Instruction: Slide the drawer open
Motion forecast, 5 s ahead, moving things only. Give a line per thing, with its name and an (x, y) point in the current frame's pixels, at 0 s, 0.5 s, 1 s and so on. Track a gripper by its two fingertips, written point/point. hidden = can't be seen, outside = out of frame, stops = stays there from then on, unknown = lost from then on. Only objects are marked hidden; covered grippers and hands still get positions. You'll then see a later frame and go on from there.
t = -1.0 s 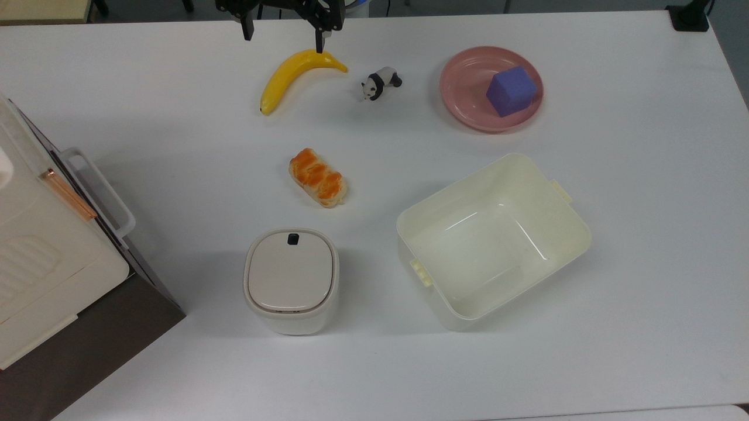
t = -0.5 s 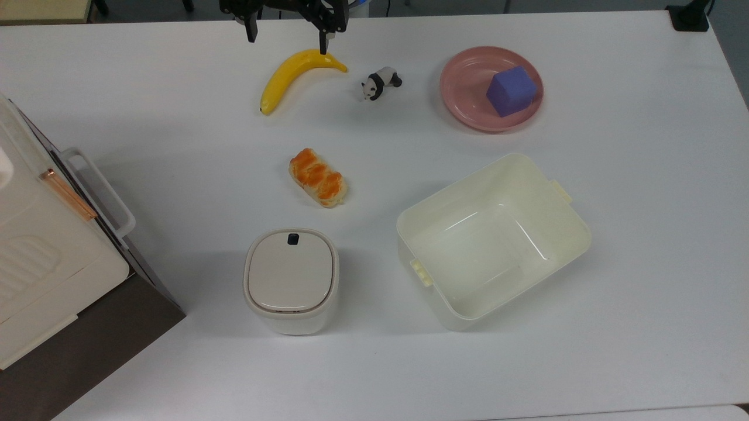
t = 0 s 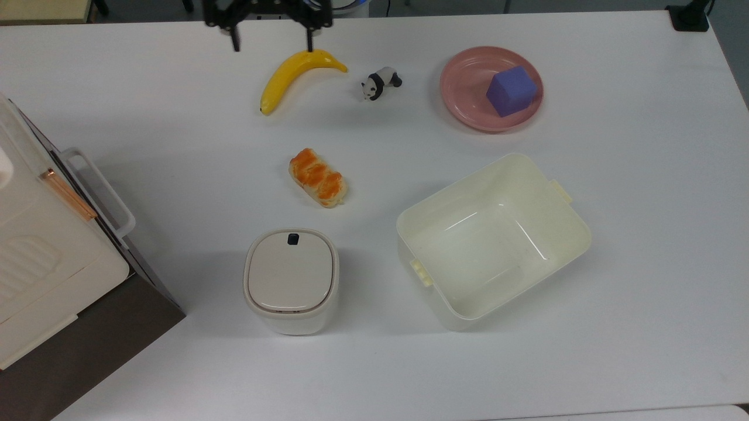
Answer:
wooden drawer with white handle: (63, 218) (63, 218) (63, 218) (63, 218) (63, 218) (63, 218) (64, 217) (67, 215) (71, 212) (93, 199) (113, 187)
gripper: (240, 47)/(307, 48) (181, 69)/(245, 59) (130, 114)/(195, 104) (106, 158)/(168, 146) (96, 180)/(154, 166) (105, 190)/(140, 180) (100, 192)/(128, 185) (108, 190)/(116, 188) (109, 189)/(117, 187) (139, 173)/(147, 171) (157, 163)/(164, 161)

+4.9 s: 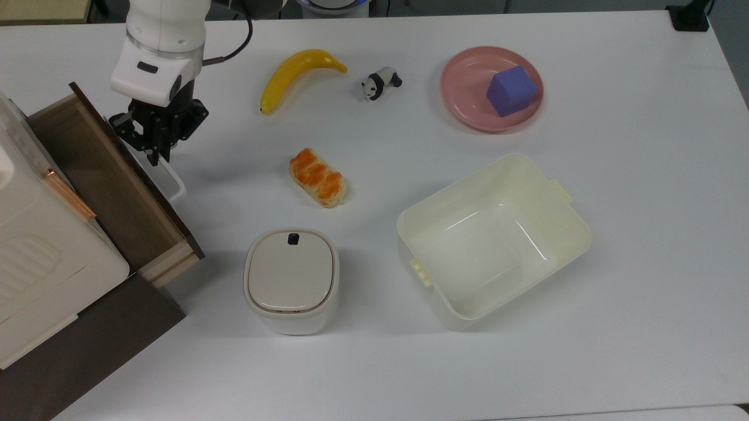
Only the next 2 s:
gripper: (156, 163)/(164, 162) (158, 160)/(173, 158) (182, 136)/(242, 128) (262, 92)/(325, 91) (276, 55)/(339, 59)

